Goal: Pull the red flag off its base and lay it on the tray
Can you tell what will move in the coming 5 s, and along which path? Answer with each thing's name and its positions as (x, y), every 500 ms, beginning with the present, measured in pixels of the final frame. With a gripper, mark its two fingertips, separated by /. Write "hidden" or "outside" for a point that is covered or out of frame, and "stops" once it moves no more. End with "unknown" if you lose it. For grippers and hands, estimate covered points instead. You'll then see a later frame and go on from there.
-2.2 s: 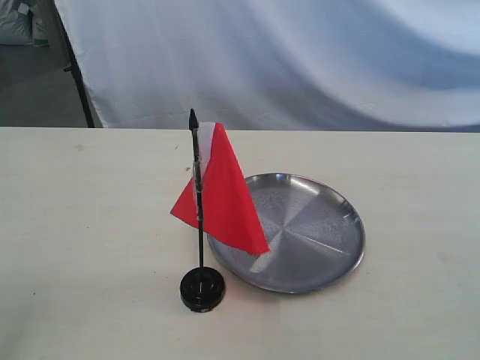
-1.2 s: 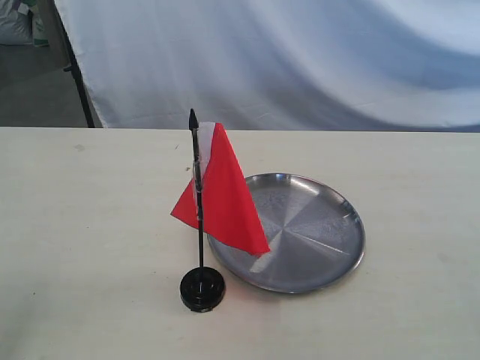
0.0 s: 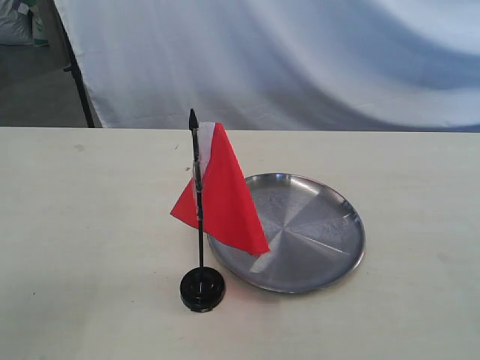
red flag on black pole: (217, 196) (217, 196) (217, 196) (217, 196) (217, 196) (218, 196) (221, 198) (229, 210) (218, 205) (215, 180) (209, 138)
robot's left gripper: outside (101, 203)/(101, 203) (144, 275)/(144, 275) (174, 302)/(174, 302) (167, 286)/(181, 306) (182, 235)/(193, 266) (207, 247)/(220, 275) (202, 237)/(217, 261) (208, 245)/(209, 248) (208, 231)/(210, 233) (216, 195)/(218, 197)

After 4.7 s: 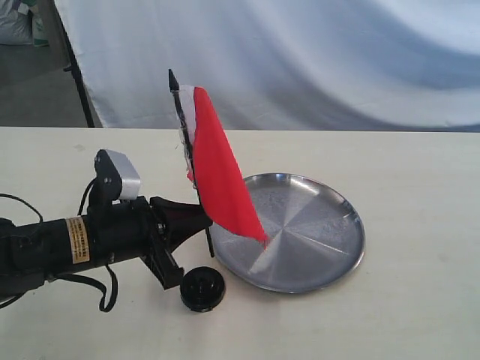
red flag on black pole: (214, 165) (213, 121) (251, 122) (287, 190) (296, 185) (298, 196) (300, 208) stops
robot's left gripper: (211, 215)/(213, 217) (225, 159)/(227, 160) (243, 173)/(245, 174) (279, 238)/(281, 238) (295, 223)/(296, 223) (290, 231)/(292, 231) (281, 236)/(301, 233) (306, 204)/(306, 204) (304, 169)/(304, 169) (239, 146)/(239, 146) (60, 239)/(60, 239)

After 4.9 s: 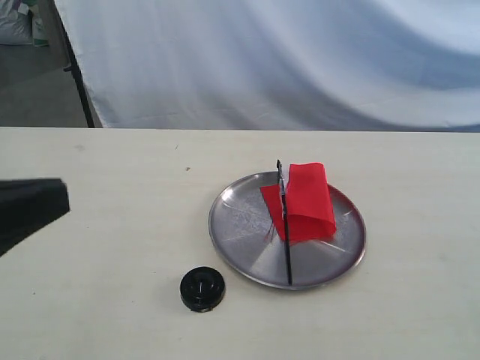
robot's left gripper: (74, 201)/(74, 201) (23, 288)/(23, 288) (14, 303)/(14, 303) (35, 343)/(35, 343) (35, 344)/(35, 344) (36, 345)/(36, 345) (36, 345)/(36, 345) (36, 345)/(36, 345) outside outside outside

